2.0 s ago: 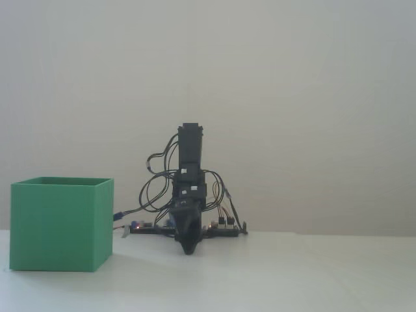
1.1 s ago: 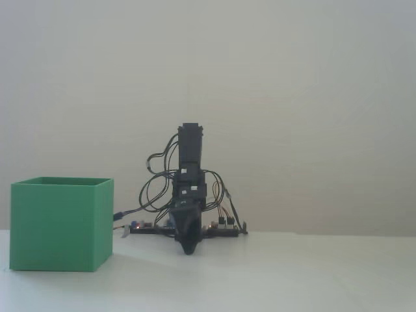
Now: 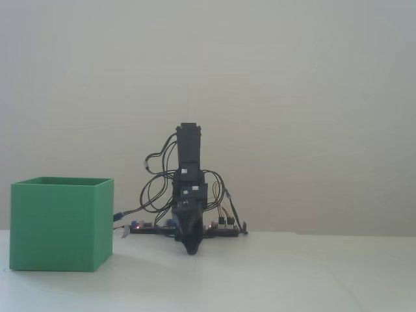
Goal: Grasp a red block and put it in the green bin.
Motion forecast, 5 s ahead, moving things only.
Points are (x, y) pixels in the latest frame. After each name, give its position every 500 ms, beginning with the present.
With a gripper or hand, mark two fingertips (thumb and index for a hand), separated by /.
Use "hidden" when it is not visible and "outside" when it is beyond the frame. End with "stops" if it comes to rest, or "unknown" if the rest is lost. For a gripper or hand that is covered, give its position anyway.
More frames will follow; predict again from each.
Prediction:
black robot gripper: (192, 253)/(191, 251) (210, 185)/(208, 196) (205, 186)/(203, 203) (203, 180)/(202, 199) (202, 183)/(201, 201) (202, 183)/(201, 201) (202, 183)/(201, 201) (202, 184)/(201, 202) stops
human hand: outside outside outside outside outside (52, 215)/(82, 224) (54, 206)/(80, 214) (52, 208)/(78, 216) outside outside (51, 229)/(94, 201)

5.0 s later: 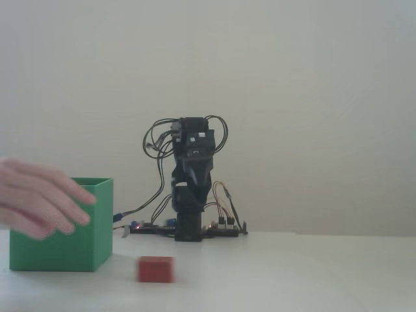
red block: (155, 269) (270, 267) (270, 267) (270, 267) (271, 267) (273, 267) (277, 267) stops
black robot gripper: (202, 187)/(200, 205) (206, 205)/(203, 216) (222, 203)/(218, 214) (234, 229)/(227, 235) (244, 246)/(233, 249) (252, 257)/(239, 259) (266, 240)/(250, 244) (277, 235)/(259, 237) (276, 241)/(258, 243) (293, 242)/(273, 244) (294, 255)/(274, 256)

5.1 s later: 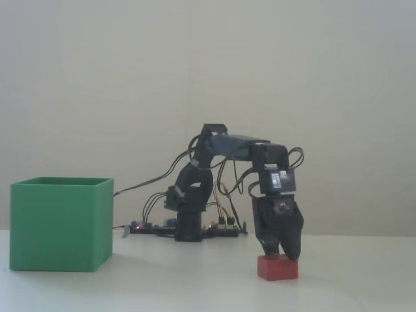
red block: (278, 267) (274, 259) (271, 251) (268, 243) (191, 136) (135, 142) (84, 154) (64, 154) (62, 160) hidden hidden
black robot gripper: (294, 258)/(274, 259) (287, 255)/(270, 254) (280, 251)/(265, 250) (272, 248)/(261, 246) (191, 131)/(188, 148) (132, 138)/(136, 154) (77, 147)/(93, 162) (55, 143)/(75, 159) (56, 140)/(72, 158) (79, 146)/(87, 166) (124, 189)/(128, 199)

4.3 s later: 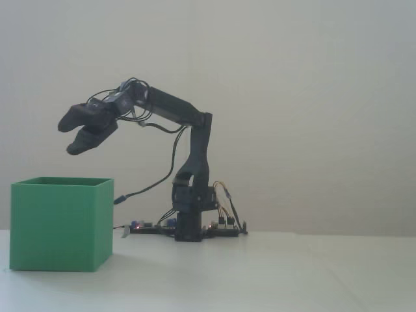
black robot gripper: (61, 129)/(70, 152) (106, 172)/(112, 186) (151, 215)/(153, 219) (186, 250)/(186, 247) (185, 253)/(185, 250) stops

